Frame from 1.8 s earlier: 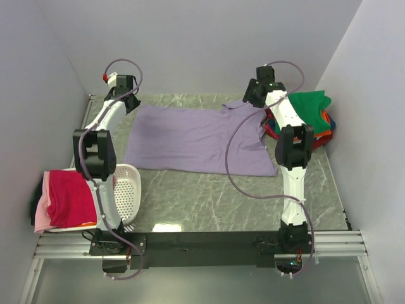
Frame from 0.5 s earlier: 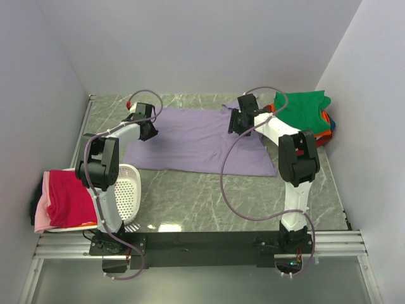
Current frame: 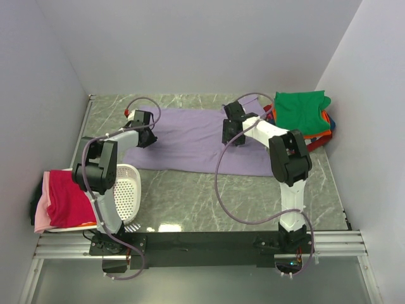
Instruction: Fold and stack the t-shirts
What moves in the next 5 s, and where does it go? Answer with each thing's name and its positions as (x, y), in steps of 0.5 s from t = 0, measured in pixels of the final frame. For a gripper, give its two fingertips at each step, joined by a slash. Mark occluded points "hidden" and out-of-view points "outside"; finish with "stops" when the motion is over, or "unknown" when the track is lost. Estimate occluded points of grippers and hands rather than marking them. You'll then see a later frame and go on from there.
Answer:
purple t-shirt: (201, 140) (201, 144) (202, 149) (202, 154) stops
robot's left gripper: (149, 144)/(153, 142) (150, 149)/(153, 147) (147, 156)/(150, 154) (145, 160)/(148, 158) (136, 113)/(140, 111) (127, 125)/(131, 123) (131, 123)/(134, 121) (132, 123)/(136, 121) (131, 122)/(136, 119) (132, 121)/(134, 120) (133, 124)/(133, 124)
robot's right gripper: (226, 144)/(236, 144) (225, 150)/(235, 151) (222, 156)/(232, 156) (219, 162)/(229, 162) (216, 146)/(228, 145) (232, 117)/(244, 119) (231, 108)/(242, 110) (235, 101)/(246, 104) (236, 102)/(247, 104) (235, 103)/(246, 106) (244, 96)/(254, 101)

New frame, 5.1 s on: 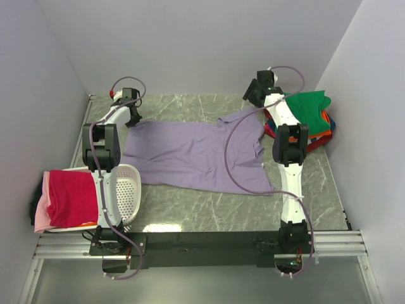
purple t-shirt: (200, 155) (200, 155) (200, 155) (200, 155) (200, 155) (200, 155) (199, 157) (198, 159) (197, 162) (198, 164) (198, 166)
robot's left gripper: (133, 125)/(133, 125) (136, 127)/(136, 127) (136, 123)/(136, 123) (135, 124)/(135, 124) (135, 125)/(135, 125) (135, 126)/(135, 126) (135, 128)/(135, 128) (128, 127)/(128, 127) (119, 128)/(119, 128) (114, 128)/(114, 128) (115, 134)/(115, 134)
robot's right gripper: (245, 100)/(255, 105) (251, 105)/(259, 112) (254, 109)/(256, 111) (254, 112)/(254, 112) (254, 108)/(254, 108) (252, 103)/(252, 103) (254, 102)/(254, 102) (254, 126)/(254, 126) (258, 140)/(258, 140) (262, 141)/(262, 141) (265, 153)/(265, 153)

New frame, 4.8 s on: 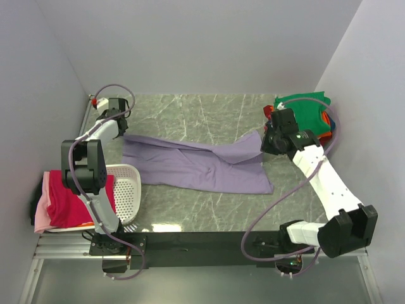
robot's left gripper: (115, 134)/(115, 134) (115, 137)/(115, 136) (115, 133)/(119, 130) (150, 134)/(154, 133) (151, 145)/(155, 143) (150, 144)/(154, 142) (147, 142)/(151, 140) (143, 143)/(147, 141) (144, 142)/(147, 140) (159, 135)/(163, 133) (174, 149)/(178, 148)
robot's right gripper: (264, 149)/(264, 149) (264, 164)/(264, 164) (256, 172)/(268, 174) (244, 148)/(255, 150) (255, 134)/(263, 137) (253, 136)/(257, 138) (254, 139)/(254, 139) (263, 135)/(263, 135) (260, 132)/(266, 134) (241, 135)/(250, 136) (237, 154)/(245, 156)

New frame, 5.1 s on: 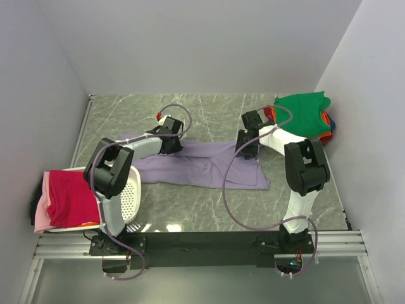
purple t-shirt: (195, 163) (195, 158) (198, 152) (200, 148) stops
robot's left gripper: (175, 151)/(179, 150) (178, 147)/(182, 146) (181, 144)/(185, 142) (186, 142)/(190, 140) (176, 143)/(180, 141) (167, 146)/(171, 145) stops
robot's right gripper: (237, 156)/(245, 158) (233, 146)/(241, 149) (237, 130)/(244, 133) (242, 119)/(249, 122) (230, 152)/(238, 153) (230, 157)/(237, 158) (229, 152)/(237, 154) (229, 148)/(236, 149) (232, 147)/(232, 147) (229, 149)/(229, 149) (228, 151)/(233, 152)

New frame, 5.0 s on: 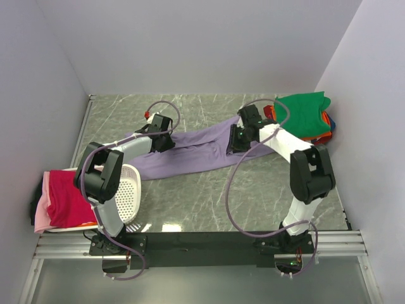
purple t-shirt: (200, 148) (200, 148) (200, 148) (200, 148) (200, 148) (200, 148) (200, 148) (200, 148) (200, 148) (206, 150) (210, 153)
robot's left gripper: (168, 148)/(172, 146) (168, 148)/(172, 146) (168, 148)/(172, 146) (168, 148)/(172, 146) (168, 148)/(172, 147) (168, 149)/(172, 147) (168, 149)/(172, 147) (164, 145)/(167, 143) (163, 156)/(167, 154) (175, 161)/(179, 160) (195, 177)/(199, 176)
robot's right gripper: (228, 151)/(233, 152) (252, 146)/(257, 147) (254, 150)/(258, 151) (254, 152)/(256, 153) (254, 153)/(254, 153) (261, 149)/(261, 149) (266, 149)/(267, 149) (256, 139)/(261, 139) (242, 137)/(246, 138) (236, 126)/(240, 126) (224, 116)/(229, 117)

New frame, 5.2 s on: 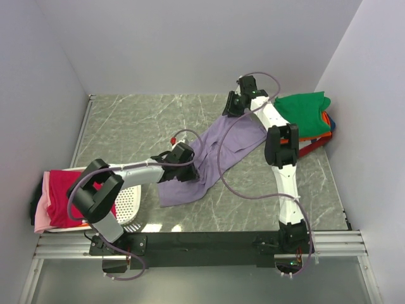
purple t-shirt: (212, 154) (212, 154) (211, 154) (206, 160) (204, 165) (204, 167) (204, 167) (204, 167) (203, 166) (197, 162) (192, 158)
robot's left gripper: (194, 177)/(197, 176) (182, 160)/(186, 159) (177, 170)/(181, 169) (178, 180)/(182, 179) (186, 192)/(190, 191) (190, 189)/(194, 188) (193, 145)/(198, 144) (201, 134)/(205, 134) (199, 134)/(203, 134) (190, 129)/(194, 128) (178, 124)/(182, 122)
robot's right gripper: (223, 115)/(227, 116) (237, 120)/(243, 120) (232, 135)/(236, 136) (217, 134)/(220, 134) (196, 134)/(199, 134) (200, 127)/(207, 128) (222, 130)/(229, 131) (224, 137)/(231, 138) (224, 139)/(230, 140) (212, 129)/(218, 131) (207, 136)/(214, 137)

